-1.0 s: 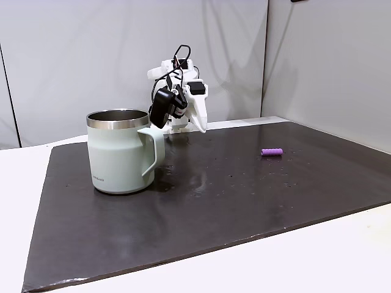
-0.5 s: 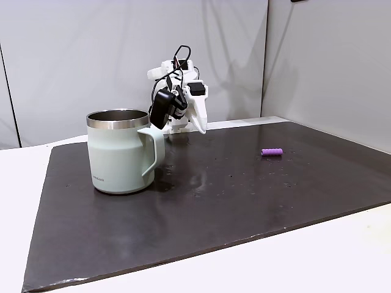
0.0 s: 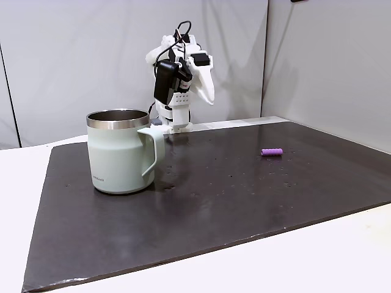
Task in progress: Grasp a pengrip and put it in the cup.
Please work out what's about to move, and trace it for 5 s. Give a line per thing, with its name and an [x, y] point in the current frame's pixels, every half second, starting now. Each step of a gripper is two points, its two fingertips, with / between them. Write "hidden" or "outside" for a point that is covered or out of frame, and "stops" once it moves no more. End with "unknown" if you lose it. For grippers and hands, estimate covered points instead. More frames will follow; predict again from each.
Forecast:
purple pen grip: [272, 152] [272, 152] [272, 152] [272, 152] [272, 152] [272, 150] [258, 133] [215, 102] [154, 84] hidden hidden
white robot gripper: [212, 104]/[208, 101] [237, 100]/[233, 97] [260, 121]/[252, 120] [273, 141]/[263, 137] [274, 152]/[265, 145] [271, 155]/[266, 149] [256, 136]/[253, 132] [212, 105]/[210, 101] [150, 86]/[152, 83] [130, 86]/[133, 80] [120, 90]/[125, 82]

